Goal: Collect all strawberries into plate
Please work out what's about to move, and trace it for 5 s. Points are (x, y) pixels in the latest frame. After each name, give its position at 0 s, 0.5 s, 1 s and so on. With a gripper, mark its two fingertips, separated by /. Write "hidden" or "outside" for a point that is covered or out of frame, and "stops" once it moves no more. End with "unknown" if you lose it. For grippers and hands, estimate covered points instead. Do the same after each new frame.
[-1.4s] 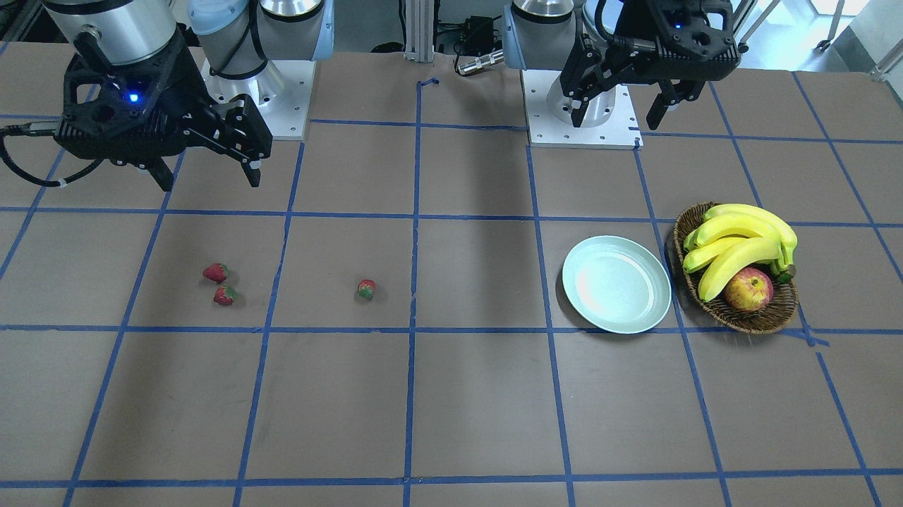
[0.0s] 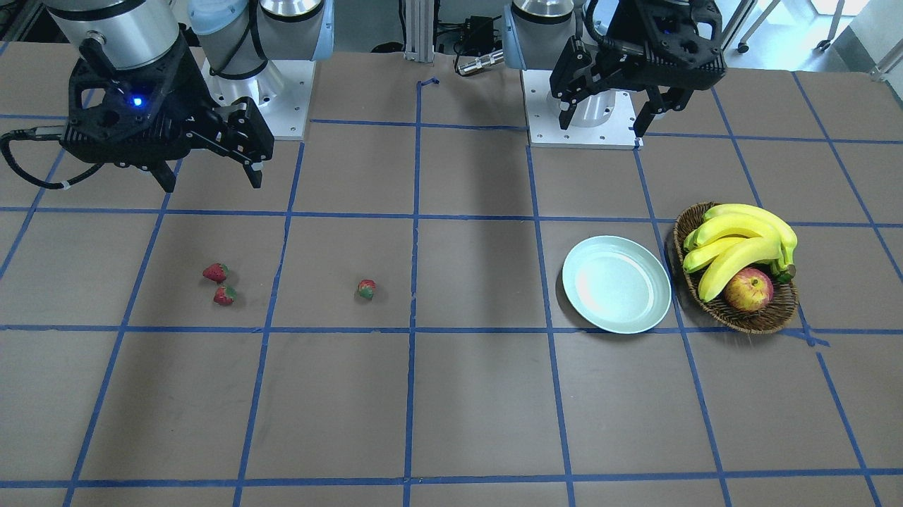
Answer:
red strawberry with green top: (365, 289) (365, 289) (365, 289) (365, 289) hidden hidden hidden (463, 278) (468, 283) stops
robot's right gripper: (257, 184)/(177, 187) (316, 203)/(242, 208) (363, 257)/(302, 260) (379, 287)/(331, 288) (382, 287)/(349, 288) (385, 288)/(369, 288) (442, 276)/(426, 277) (481, 279)/(462, 281) (453, 285)/(404, 288) (327, 305)/(271, 305) (252, 304)/(200, 306)

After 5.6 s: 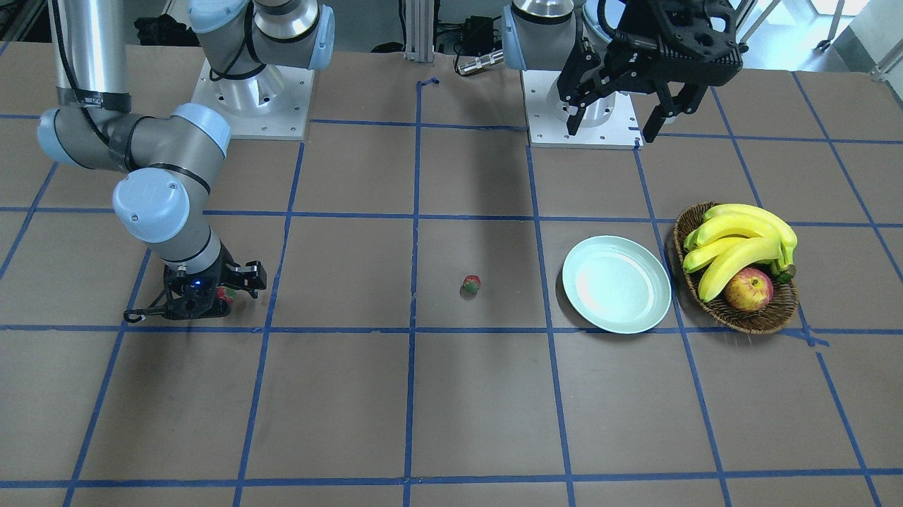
red strawberry with green top: (224, 296) (224, 296) (256, 293) (350, 286) (409, 282) hidden hidden hidden (488, 262) stops
robot's right gripper: (254, 295)/(212, 298) (243, 299)/(223, 300) (250, 299)/(232, 299) (345, 294)/(328, 293) (438, 283)/(423, 282) (459, 283)/(443, 282) (455, 281)/(408, 282) (332, 301)/(280, 296) (237, 287)/(188, 285) (239, 277)/(201, 277) (232, 277)/(214, 276)

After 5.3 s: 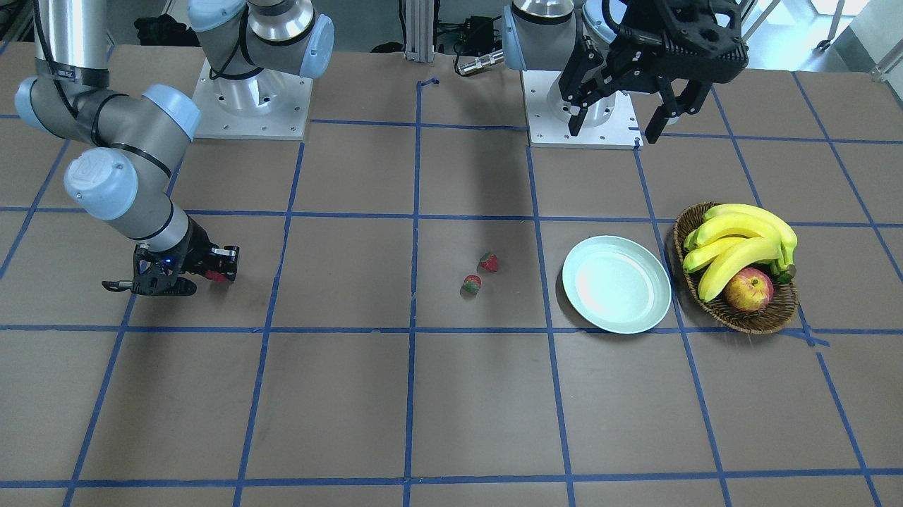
red strawberry: (214, 272) (305, 280) (395, 288) (443, 295) (448, 302) stops
robot's left gripper: (645, 140)/(575, 134) (646, 139)/(576, 134) (646, 140)/(576, 134) (647, 140)/(576, 134) (646, 140)/(576, 134) (647, 140)/(577, 134) (646, 139)/(576, 133) (642, 137)/(572, 130) (613, 167)/(548, 158) (584, 242)/(528, 236) (560, 261)/(506, 263)
robot's right gripper: (238, 279)/(221, 279) (332, 286)/(314, 285) (436, 292)/(418, 291) (459, 296)/(439, 295) (469, 290)/(422, 290) (434, 286)/(379, 285) (369, 253)/(306, 247) (366, 243)/(299, 237) (326, 212)/(251, 203) (282, 203)/(202, 192) (270, 202)/(190, 192)

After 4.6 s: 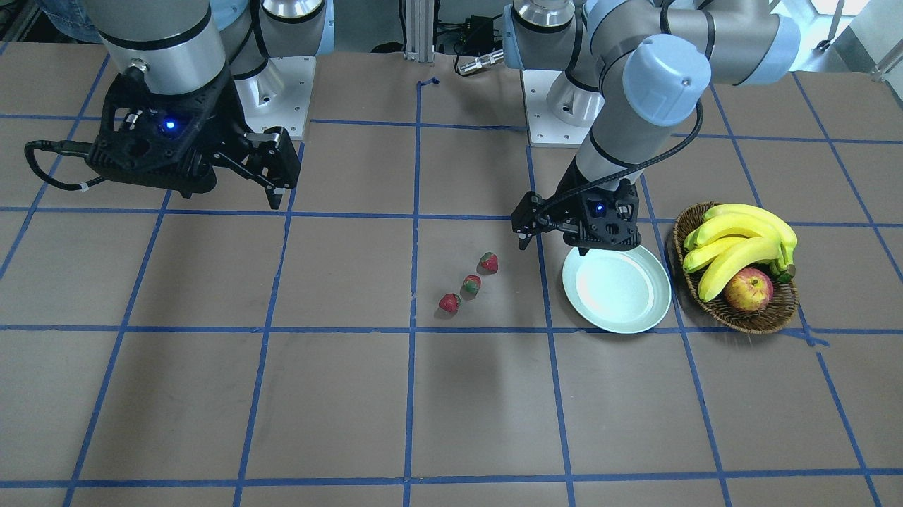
red strawberry with green top: (488, 262) (488, 262) (488, 262) (488, 262) (488, 262) hidden hidden hidden (624, 296) (626, 305) (629, 319)
robot's left gripper: (579, 249)/(524, 244) (553, 261)/(500, 264) (523, 260)/(476, 263) (517, 265)/(473, 268) (509, 267)/(474, 269) (492, 265)/(476, 265) (506, 267)/(489, 267) (594, 285)/(578, 285) (631, 291)/(614, 291) (637, 289)/(596, 288) (542, 287)/(492, 273)
robot's right gripper: (276, 203)/(195, 192) (270, 202)/(190, 191) (264, 201)/(183, 198) (239, 204)/(156, 203) (227, 190)/(146, 187) (229, 179)/(149, 176) (226, 183)/(145, 180) stops

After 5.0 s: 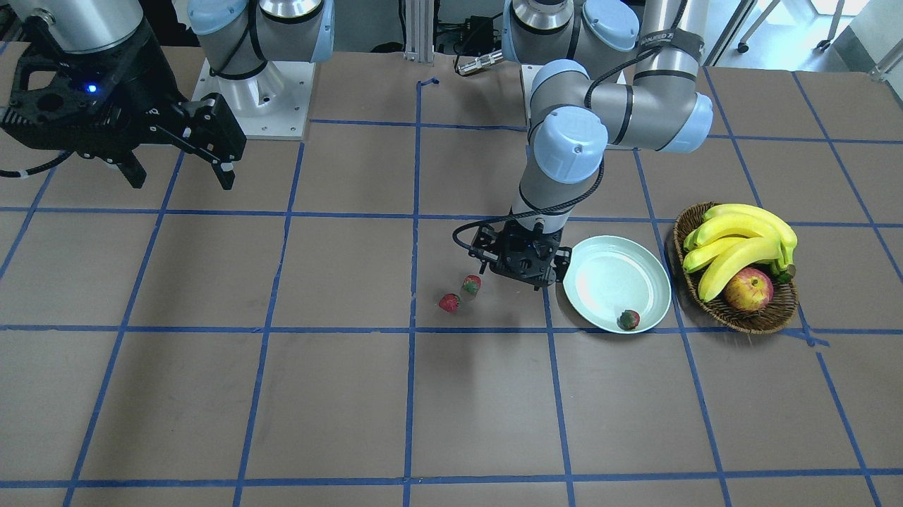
red strawberry with green top: (470, 284) hidden hidden hidden hidden hidden (543, 294) (583, 299) (622, 304) (646, 307) (646, 307)
robot's left gripper: (541, 287)/(491, 273) (499, 300)/(452, 282) (487, 291)/(445, 273) (482, 294)/(446, 278) (475, 281)/(459, 275) (486, 287)/(472, 282) (553, 299)/(536, 295) (639, 298)/(623, 297) (653, 289)/(620, 288) (629, 291)/(577, 294) (521, 287)/(470, 294)

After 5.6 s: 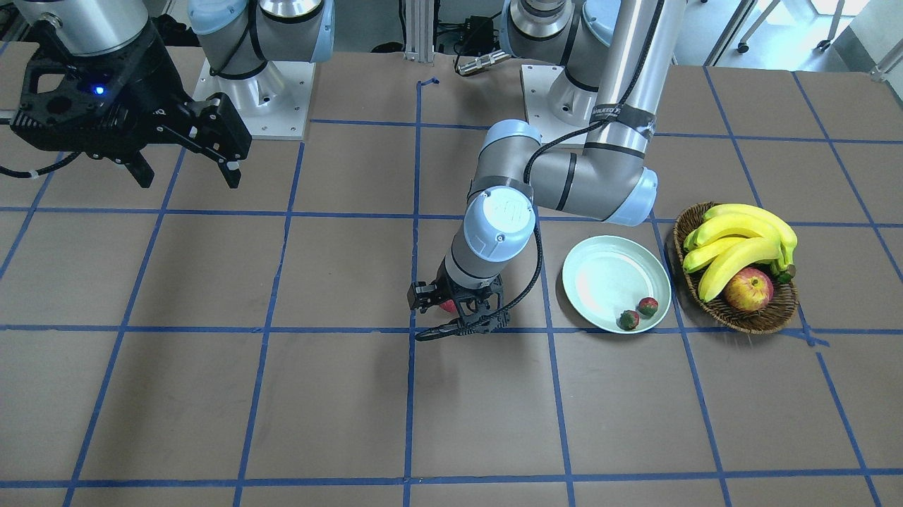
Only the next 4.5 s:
red strawberry: (449, 303) (449, 303) (449, 303) (475, 305) (509, 307) (543, 310) (613, 312) hidden hidden hidden
robot's left gripper: (468, 298)/(422, 307) (477, 299)/(436, 309) (477, 297)/(438, 305) (471, 298)/(445, 302) (473, 300)/(453, 302) (543, 312)/(521, 312) (627, 311)/(606, 311) (634, 299)/(614, 298) (651, 300)/(617, 300) (664, 283)/(609, 285)

